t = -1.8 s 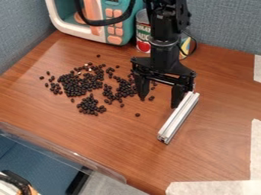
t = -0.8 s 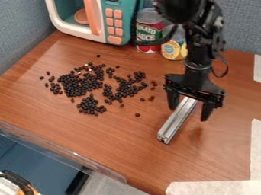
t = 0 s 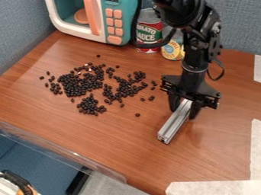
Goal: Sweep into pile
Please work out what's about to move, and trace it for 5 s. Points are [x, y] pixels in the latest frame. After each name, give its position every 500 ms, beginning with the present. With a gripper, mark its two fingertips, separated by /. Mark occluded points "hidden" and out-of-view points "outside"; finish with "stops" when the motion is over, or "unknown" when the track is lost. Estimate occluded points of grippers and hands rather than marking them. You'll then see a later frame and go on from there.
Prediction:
silver aluminium bar: [179, 117] [178, 117] [157, 103] [136, 91] [143, 92] [154, 94] [154, 95] [169, 101] [172, 102] [159, 96] [142, 89]
black robot gripper: [173, 112]/[191, 119] [173, 112]/[188, 118] [152, 97]/[165, 102] [130, 85]/[143, 90] [137, 86]/[150, 90] [149, 88]/[162, 92] [148, 90]/[162, 94] [164, 95]/[177, 99] [167, 96]/[181, 101] [154, 90]/[167, 95] [137, 84]/[150, 88]

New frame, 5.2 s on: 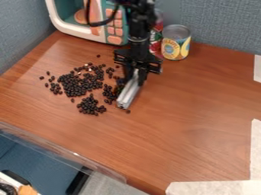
silver aluminium bar: [133, 86] [121, 85] [117, 85] [93, 72] [46, 56] [30, 61] [30, 69] [36, 76] [61, 78] [82, 79] [86, 76]
dark coffee beans: [92, 86] [89, 86] [89, 86] [89, 86] [89, 86] [89, 86] [89, 86] [89, 86] [94, 88] [99, 90] [104, 91]
black robot gripper: [128, 81]/[141, 85] [115, 80]/[128, 84] [112, 80]/[125, 84] [88, 66]/[101, 70] [40, 48]/[53, 52] [25, 56]/[37, 60] [25, 64]/[37, 68] [31, 70]/[42, 74] [57, 72]/[68, 76] [78, 72]/[89, 77] [82, 70]/[92, 74]

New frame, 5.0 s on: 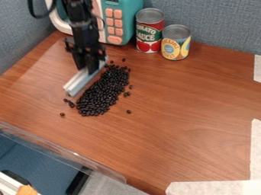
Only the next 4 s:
silver aluminium bar: [86, 76] [88, 71] [122, 92] [149, 111] [146, 120] [131, 111] [114, 105] [129, 111] [137, 116]
black robot gripper: [82, 70]/[92, 74] [82, 63]/[94, 68] [116, 84]/[128, 90] [143, 103]/[155, 109] [140, 111]/[152, 117] [126, 103]/[137, 108] [108, 97]/[119, 102] [124, 104]/[136, 109] [133, 107]/[145, 114]

